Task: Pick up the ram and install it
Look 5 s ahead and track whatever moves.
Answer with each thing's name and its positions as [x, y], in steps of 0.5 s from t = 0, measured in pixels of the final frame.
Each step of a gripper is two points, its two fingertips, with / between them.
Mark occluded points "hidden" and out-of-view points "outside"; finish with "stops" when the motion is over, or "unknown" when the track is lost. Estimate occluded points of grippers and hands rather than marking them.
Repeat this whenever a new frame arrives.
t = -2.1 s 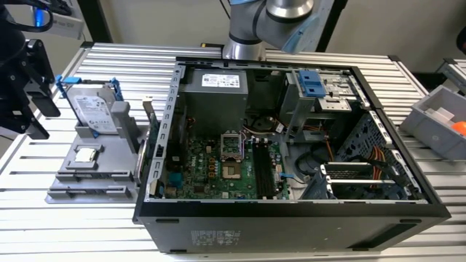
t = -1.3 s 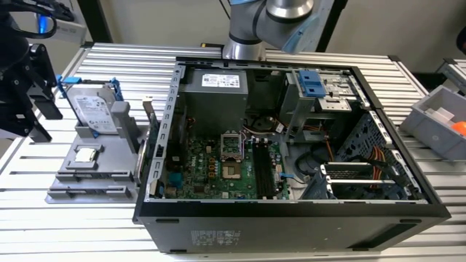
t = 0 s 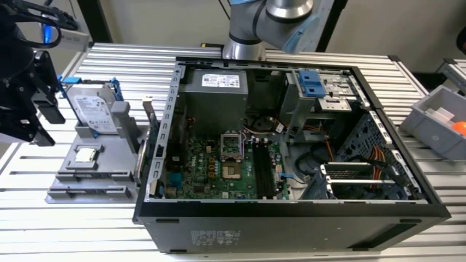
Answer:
gripper: [59, 105]/[36, 152] [60, 107]/[37, 153] [61, 109]/[39, 155] [62, 110]/[40, 156] [63, 112]/[42, 158] [63, 113]/[42, 159] [64, 114]/[43, 159] [65, 115]/[44, 161] [65, 117]/[44, 162] [65, 119]/[45, 164] [67, 121]/[47, 166]

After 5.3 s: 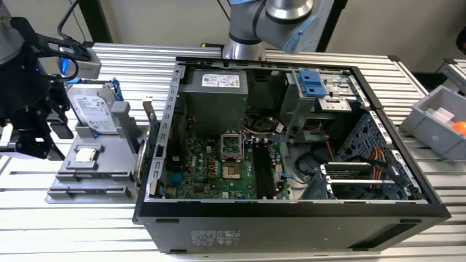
gripper: [67, 122]/[48, 167] [70, 125]/[51, 169] [72, 127]/[53, 172] [73, 131]/[55, 175] [75, 134]/[57, 178] [76, 137]/[59, 181] [77, 137]/[60, 181] [78, 139]/[62, 183] [80, 142]/[64, 185] [82, 145]/[66, 188] [84, 147]/[68, 190]

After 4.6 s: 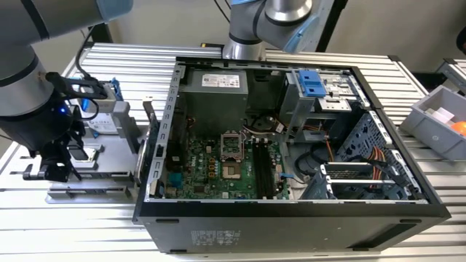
gripper: [82, 145]/[67, 188] [84, 147]/[69, 190] [86, 149]/[71, 192] [87, 152]/[73, 194] [88, 154]/[74, 197] [89, 157]/[75, 199] [90, 159]/[77, 201] [91, 162]/[78, 204] [92, 164]/[79, 206] [92, 166]/[79, 208] [93, 168]/[80, 210]

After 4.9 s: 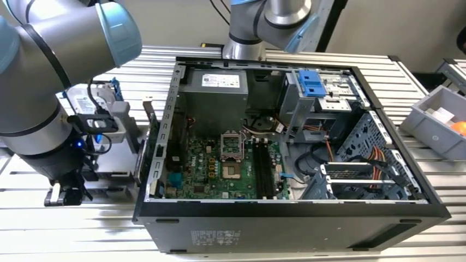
gripper: [93, 167]/[80, 210] [93, 169]/[80, 211] [94, 169]/[81, 211] [94, 169]/[81, 211] [90, 192]/[90, 192] stops

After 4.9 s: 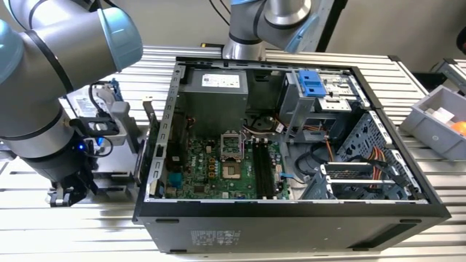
RAM stick: [87, 192] [87, 192] [87, 191] [87, 191] [87, 191] [86, 189] [85, 188] [84, 186] [83, 185] stops
gripper: [90, 192]/[90, 192] [90, 192]/[90, 192] [90, 192]/[90, 192] [90, 192]/[90, 192] [89, 191]/[89, 191] [88, 189]/[88, 189] [87, 188]/[87, 188] [86, 187]/[86, 187] [85, 185]/[85, 185] stops

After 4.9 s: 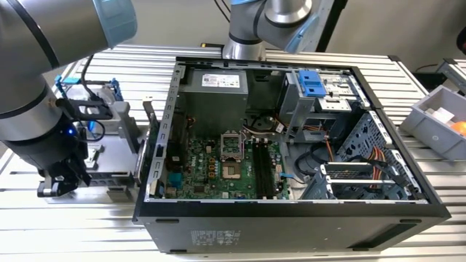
RAM stick: [82, 183] [81, 181] [80, 180] [79, 179] [77, 176] [76, 174] [75, 172] [74, 171] [73, 169] [72, 167] [71, 165]
gripper: [83, 183]/[83, 183] [82, 182]/[82, 182] [81, 181]/[81, 181] [80, 179]/[80, 179] [78, 176]/[78, 176] [76, 175]/[76, 175] [75, 173]/[75, 173] [73, 171]/[73, 171] [72, 169]/[72, 169] [71, 167]/[71, 167] [69, 165]/[69, 165]

